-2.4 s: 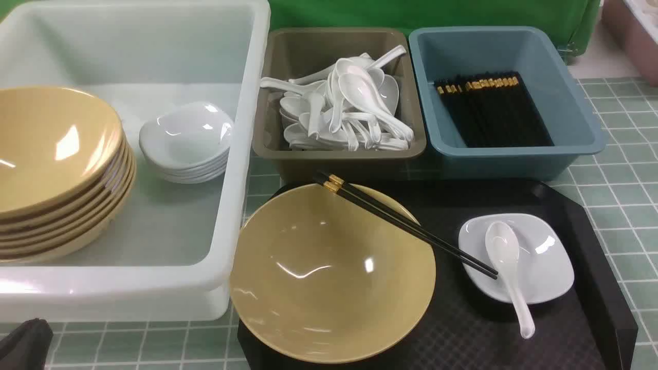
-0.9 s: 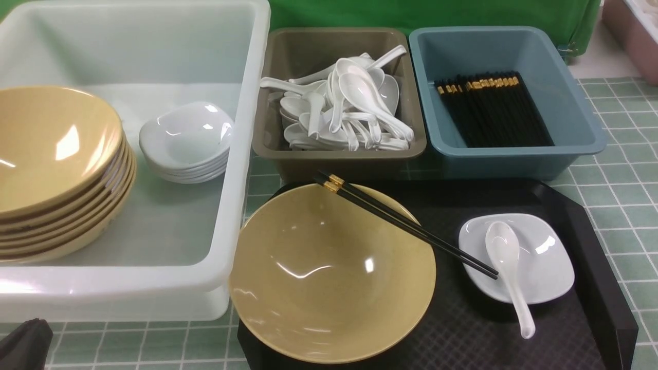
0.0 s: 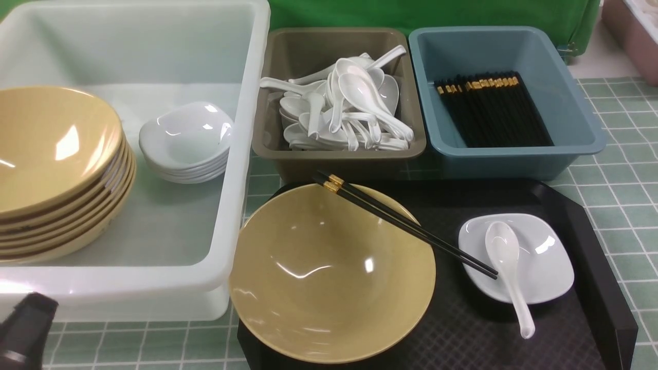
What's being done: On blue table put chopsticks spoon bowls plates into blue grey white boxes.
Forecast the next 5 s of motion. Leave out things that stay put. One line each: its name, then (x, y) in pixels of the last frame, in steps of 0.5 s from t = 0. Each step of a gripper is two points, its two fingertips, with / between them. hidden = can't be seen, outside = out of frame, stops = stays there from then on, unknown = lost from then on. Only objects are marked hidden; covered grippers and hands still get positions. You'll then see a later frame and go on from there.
black chopsticks with gold bands: (406, 224) (406, 224) (406, 224) (406, 224) (406, 224) (406, 224) (406, 224) (406, 224) (407, 225) (397, 217) (444, 143)
robot's left gripper: (46, 307)/(46, 307) (37, 289)/(37, 289) outside (116, 211)/(116, 211) (266, 286)/(266, 286) (183, 330)/(183, 331) outside (214, 363)/(214, 363) (214, 362)/(214, 362) (220, 352)/(220, 352) (320, 148)/(320, 148)
robot's right gripper: outside outside outside (601, 193)/(604, 191) (477, 212)/(480, 209) (366, 191)/(382, 171) (362, 213)/(382, 185) (352, 223)/(372, 194) (352, 231)/(372, 202) (354, 212)/(362, 202) (413, 55)/(424, 46)

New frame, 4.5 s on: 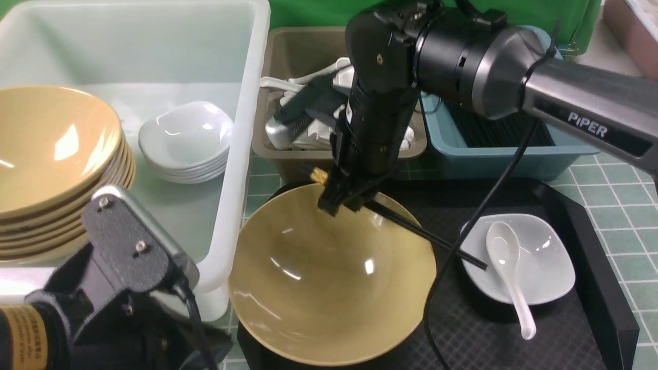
black chopsticks with gold bands: (396, 217) (447, 138) (499, 60) (480, 78) (462, 97) (443, 115) stops
white soup spoon: (509, 270) (509, 270) (509, 270) (509, 270) (509, 270) (509, 270) (509, 258) (509, 246) (490, 206) (395, 53) (341, 62)
small white dish: (516, 258) (516, 258) (516, 258) (516, 258) (516, 258) (516, 258) (516, 264) (517, 270) stops
robot's left gripper: (223, 346)/(223, 346) (329, 132)/(329, 132) (372, 96)/(372, 96) (306, 140)/(306, 140) (249, 206)/(249, 206) (260, 230)/(260, 230) (259, 232)/(259, 232) (265, 224)/(265, 224) (227, 223)/(227, 224) (217, 220)/(217, 220) (213, 231)/(213, 231)
robot's right gripper: (352, 206)/(359, 196) (423, 44)/(434, 36) (487, 17)/(499, 16) (484, 76)/(516, 69) (519, 180)/(555, 169) (490, 286)/(525, 274) (493, 280)/(530, 273) (502, 302)/(533, 293) (483, 212)/(501, 205) (367, 35)/(384, 32) (352, 29)/(386, 24)

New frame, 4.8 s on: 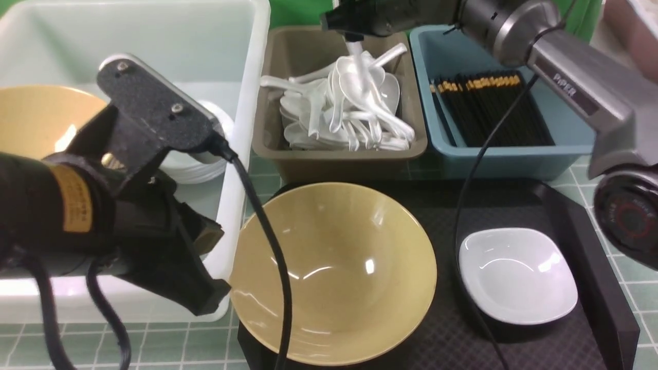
white soup spoon: (356, 53) (312, 78) hidden hidden hidden hidden hidden hidden hidden (306, 81) hidden
large tan bowl: (332, 272) (332, 272) (332, 272) (332, 272) (341, 275) (361, 249) (254, 165) (20, 70) (31, 132) (29, 142) (29, 141)
robot's left gripper: (210, 233)/(210, 233) (229, 205)/(229, 205) (300, 160)/(300, 160) (296, 169)/(315, 188) (297, 207)/(319, 227) (332, 208)/(332, 209) (204, 58)/(204, 58) outside outside outside (240, 93)/(283, 100)
robot's right gripper: (338, 24)/(364, 20) (390, 27)/(419, 17) (465, 93)/(467, 91) (528, 243)/(530, 241) (519, 230)/(522, 228) (506, 158)/(509, 155) (357, 34)/(360, 29) (222, 99)/(225, 94) (241, 117)/(244, 112) (302, 111)/(305, 106) (458, 76)/(461, 72)

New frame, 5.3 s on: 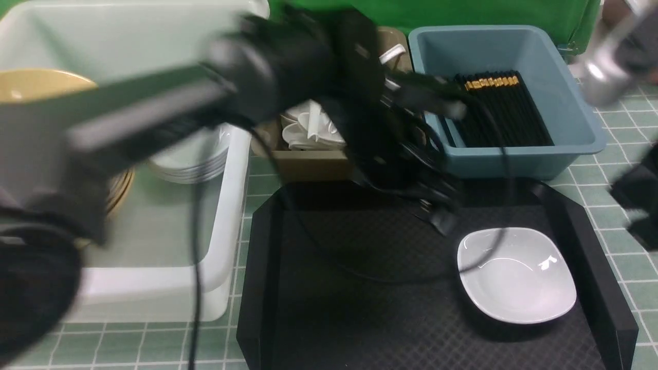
small white dish: (517, 275) (516, 277) (445, 165) (317, 34) (197, 67) (180, 105) (185, 124) (185, 132) stops
robot's left gripper: (414, 206)/(451, 228) (464, 230)/(496, 248) (462, 170)/(462, 170) outside (126, 33)/(126, 33) (159, 88)/(160, 88) (139, 71)/(168, 80) outside (41, 202)/(41, 202) outside outside
robot's right gripper: (632, 201)/(636, 197) outside (647, 224)/(652, 220) (379, 166)/(382, 161) (305, 197)/(307, 191) (320, 202)/(322, 195) (321, 201)/(324, 192) (363, 167)/(367, 158) (451, 176)/(456, 165) (603, 194)/(610, 178) (629, 198)/(636, 179)

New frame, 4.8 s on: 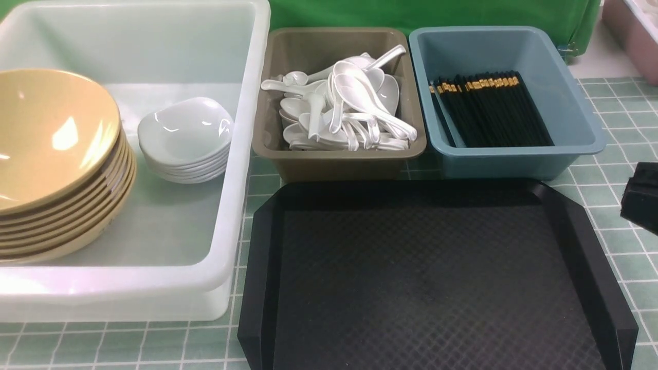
robot's left gripper: outside outside outside outside outside outside outside (1, 299)/(2, 299) (26, 333)/(26, 333) stops
robot's right gripper: (629, 197)/(636, 179) (628, 200)/(637, 179) outside outside outside stops

